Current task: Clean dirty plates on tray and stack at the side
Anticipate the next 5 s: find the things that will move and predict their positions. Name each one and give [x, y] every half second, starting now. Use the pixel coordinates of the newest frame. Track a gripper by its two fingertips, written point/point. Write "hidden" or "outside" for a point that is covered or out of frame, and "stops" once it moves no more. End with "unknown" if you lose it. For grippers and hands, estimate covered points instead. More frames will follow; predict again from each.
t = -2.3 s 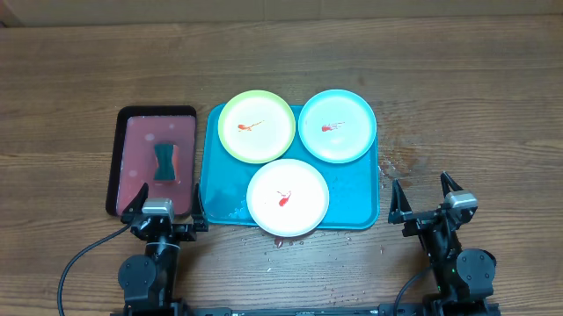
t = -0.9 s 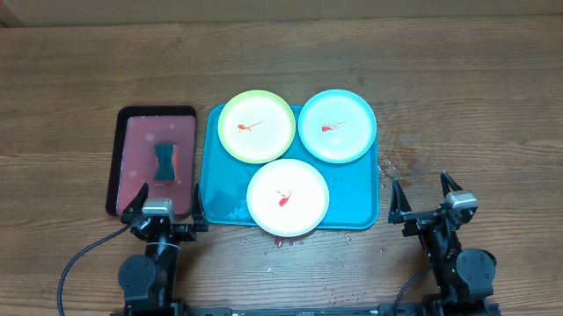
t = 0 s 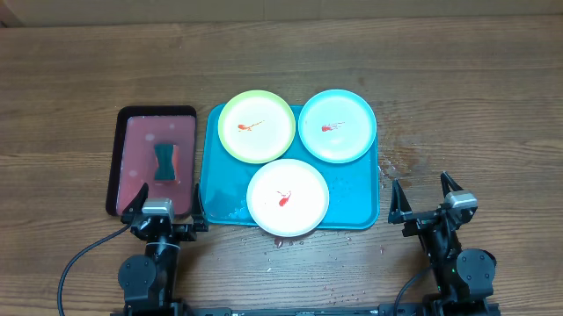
robot's left gripper: [147, 185]/[195, 186] [147, 185]/[195, 186] [142, 191]/[190, 189] [137, 182]/[186, 175] [135, 158]/[183, 150] [143, 157]/[186, 148] [150, 160]/[190, 153] [153, 164]/[189, 158] [151, 158]/[184, 151] [135, 161]/[163, 152] [139, 160]/[159, 154]
robot's right gripper: [395, 181]/[442, 173] [395, 180]/[442, 172] [397, 167]/[445, 160] [368, 153]/[407, 145] [334, 167]/[362, 157] [322, 184]/[344, 180] [326, 188]/[339, 186] [328, 194]/[337, 192] stops

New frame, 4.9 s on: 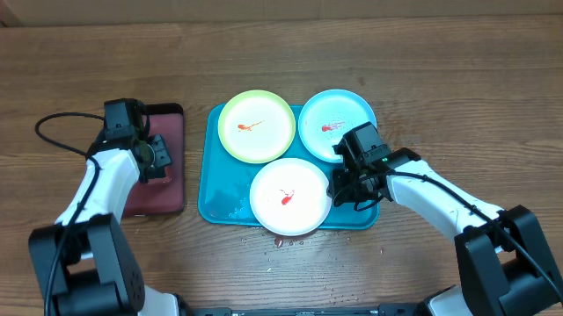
green and pink sponge: [158, 164] [158, 164] [174, 163] [175, 162] [171, 155] [162, 141] [151, 125] [154, 112] [209, 138] [265, 166] [298, 195]
black tray of pink liquid: [142, 158] [142, 158] [157, 156] stops
robot's left gripper: [136, 160]/[159, 152] [157, 161]/[157, 161] [175, 158]/[175, 158] [177, 159]/[177, 159] [170, 151]/[170, 151] [160, 142]/[161, 142] [148, 123]/[149, 123] [145, 108]/[145, 108] [169, 127]/[169, 127] [279, 169]/[279, 169] [293, 197]/[294, 197]

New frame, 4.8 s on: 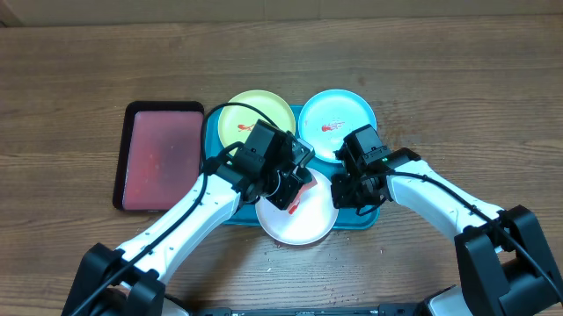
white plate: [296, 205] [296, 205] [296, 205] [296, 205] [295, 204] [296, 200] [300, 194] [310, 168] [295, 149] [295, 138] [296, 134]
green and pink sponge: [299, 187] [297, 206] [280, 192] [279, 191] [253, 171] [206, 145] [182, 151] [175, 156] [175, 161] stops
robot's left gripper: [295, 187]/[295, 187] [293, 209]/[293, 209] [277, 188]/[277, 189] [290, 199]/[290, 199] [269, 163]/[269, 163] [192, 136]/[193, 136] [177, 147]/[177, 147] [173, 149]/[173, 149] [162, 158]/[185, 157] [160, 149]/[188, 148] [176, 148]/[176, 148]
robot's right gripper: [334, 199]/[334, 199] [333, 199]/[333, 199] [333, 200]/[333, 200] [333, 200]/[333, 200] [327, 199]/[338, 197] [329, 201]/[335, 200] [334, 194]/[334, 194] [353, 152]/[353, 152] [334, 147]/[334, 147] [331, 140]/[331, 140] [333, 139]/[333, 139]

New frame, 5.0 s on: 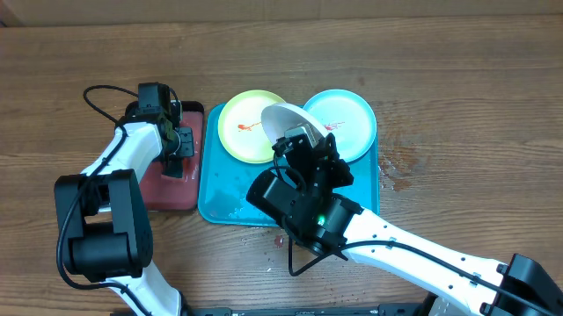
white plate: [296, 134] [296, 124] [307, 114] [369, 111] [428, 126] [421, 156] stops
yellow-green plate: [257, 126] [257, 126] [257, 126] [257, 126] [257, 126] [257, 126] [257, 126] [257, 126] [256, 139] [254, 154] [254, 156]
robot's left gripper: [176, 148]/[176, 148] [161, 154]/[187, 153] [175, 171]/[176, 170] [155, 157]/[184, 154] [162, 158]/[190, 154] [162, 158]/[191, 154] [162, 158]/[191, 154] [162, 158]/[191, 155] [162, 159]/[191, 156] [162, 160]/[191, 156] [165, 160]/[184, 157]
robot's right gripper: [333, 139]/[333, 139] [332, 133]/[332, 133] [348, 124]/[348, 124] [413, 123]/[413, 123] [457, 154]/[457, 154] [434, 151]/[454, 168] [355, 137]/[379, 138] [286, 142]/[306, 142] [278, 155]/[284, 156] [287, 166]/[289, 166] [288, 167]/[290, 167]

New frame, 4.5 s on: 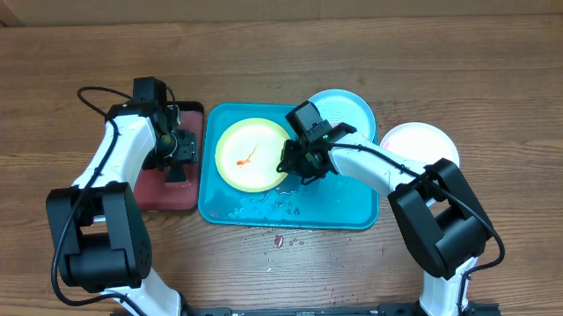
green and pink sponge: [177, 168] [172, 162] [168, 156] [163, 150] [155, 147] [156, 149] [186, 151] [252, 150] [244, 162] [242, 143] [231, 161]
robot's left gripper: [162, 160]/[191, 156] [165, 160]/[184, 157] [174, 171]/[175, 171] [159, 142]/[159, 142] [158, 153]/[158, 153] [156, 153]/[156, 153] [191, 154]/[191, 154] [258, 160]/[258, 160] [229, 169]/[229, 169] [255, 144]/[255, 144] [231, 167]/[231, 167]

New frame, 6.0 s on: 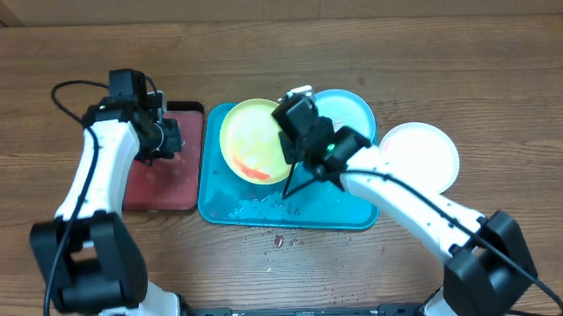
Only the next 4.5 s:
yellow-green plate: [259, 141] [260, 124] [261, 113] [260, 109] [262, 106] [267, 105] [307, 104] [398, 102] [407, 126] [415, 149]
green and pink sponge: [166, 144] [171, 154] [174, 160] [173, 159] [172, 160] stops
robot's left gripper: [168, 145]/[168, 145] [163, 163]/[180, 161] [158, 156]/[183, 153] [170, 145]/[171, 145] [153, 155]/[185, 150] [170, 173]/[171, 173] [148, 163]/[189, 155] [155, 163]/[194, 154] stops
robot's right gripper: [300, 132]/[300, 131] [300, 124]/[300, 124] [295, 119]/[295, 119] [298, 118]/[298, 118] [298, 117]/[298, 117] [298, 117]/[298, 117] [332, 113]/[332, 113] [431, 126]/[431, 126] [440, 160]/[454, 175] [388, 134]/[411, 146]

